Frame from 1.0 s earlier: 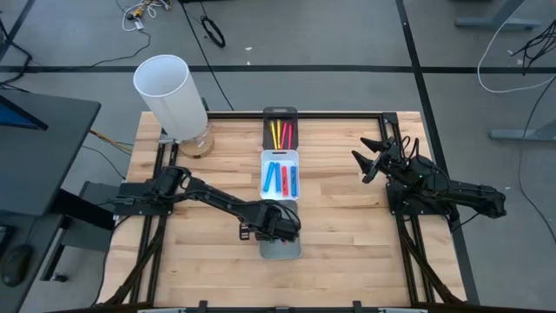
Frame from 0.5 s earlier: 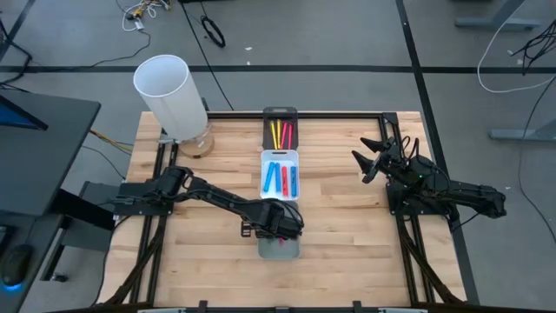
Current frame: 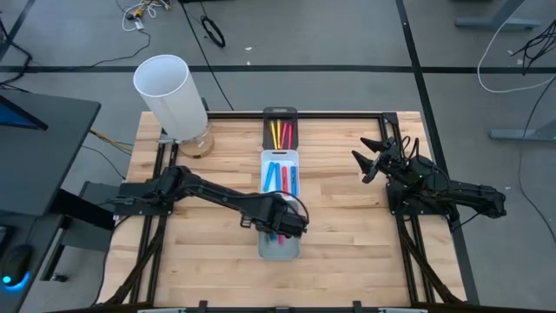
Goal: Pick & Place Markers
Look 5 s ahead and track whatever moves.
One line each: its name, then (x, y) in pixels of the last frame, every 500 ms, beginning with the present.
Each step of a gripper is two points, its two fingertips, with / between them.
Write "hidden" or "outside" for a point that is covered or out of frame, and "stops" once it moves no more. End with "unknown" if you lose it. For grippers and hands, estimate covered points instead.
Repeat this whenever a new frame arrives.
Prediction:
robot's left gripper: (271, 226)/(277, 227) (274, 222)/(284, 233) (278, 229)/(277, 249) (267, 215)/(263, 235) (236, 170)/(236, 189) (214, 159)/(218, 176) (213, 157)/(218, 173) (214, 161)/(217, 178) (215, 166)/(217, 183) (213, 157)/(217, 175) (214, 159)/(218, 176)

